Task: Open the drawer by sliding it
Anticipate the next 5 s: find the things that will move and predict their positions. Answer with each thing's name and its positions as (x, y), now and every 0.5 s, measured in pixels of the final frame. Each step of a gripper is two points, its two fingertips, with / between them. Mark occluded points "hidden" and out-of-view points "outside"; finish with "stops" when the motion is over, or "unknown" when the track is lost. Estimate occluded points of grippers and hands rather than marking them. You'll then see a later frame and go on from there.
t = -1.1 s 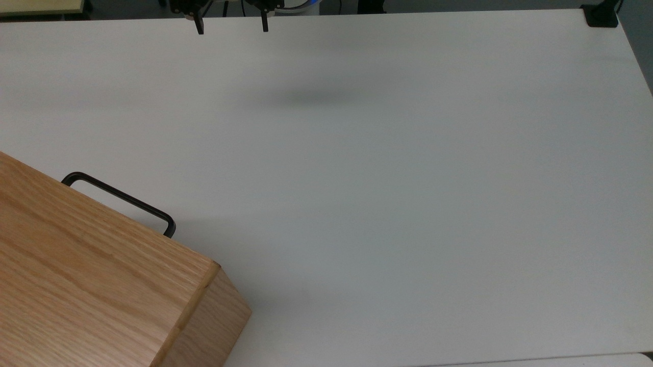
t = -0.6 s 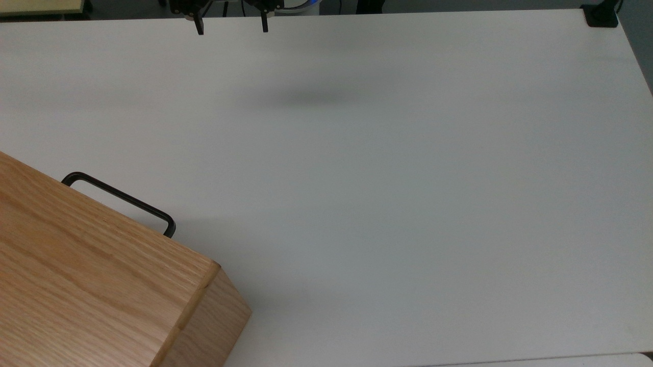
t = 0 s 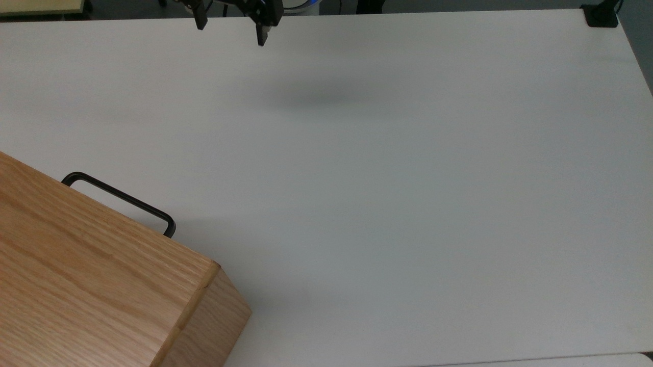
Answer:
wooden drawer with black handle: (63, 287) (63, 287) (63, 287) (63, 287) (63, 287) (63, 287) (63, 287) (75, 272) (103, 235) (127, 205) (139, 190)
gripper: (206, 29)/(261, 42) (188, 61)/(224, 88) (175, 103)/(160, 135) (130, 149)/(98, 168) (120, 183)/(105, 191) (122, 196)/(108, 205) (121, 198)/(114, 202) (127, 189)/(121, 194) (158, 149)/(153, 155) (179, 120)/(176, 127) (187, 110)/(185, 117)

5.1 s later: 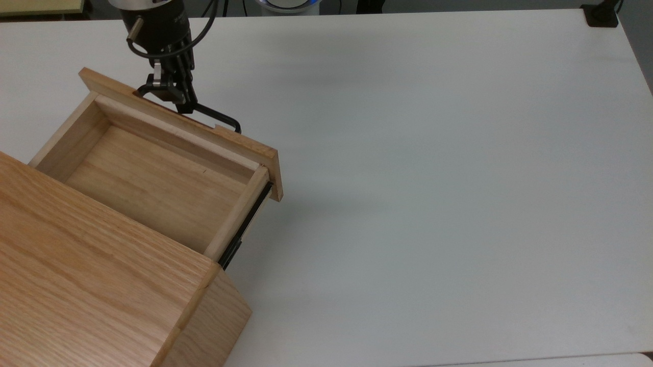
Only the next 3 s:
wooden drawer with black handle: (141, 188) (153, 171) (157, 165) (162, 160) stops
gripper: (191, 107)/(188, 113) (202, 89)/(201, 96) (202, 85)/(202, 93) (221, 70)/(229, 94) (213, 50)/(232, 85) (203, 13)/(250, 31) (193, 23)/(250, 21)

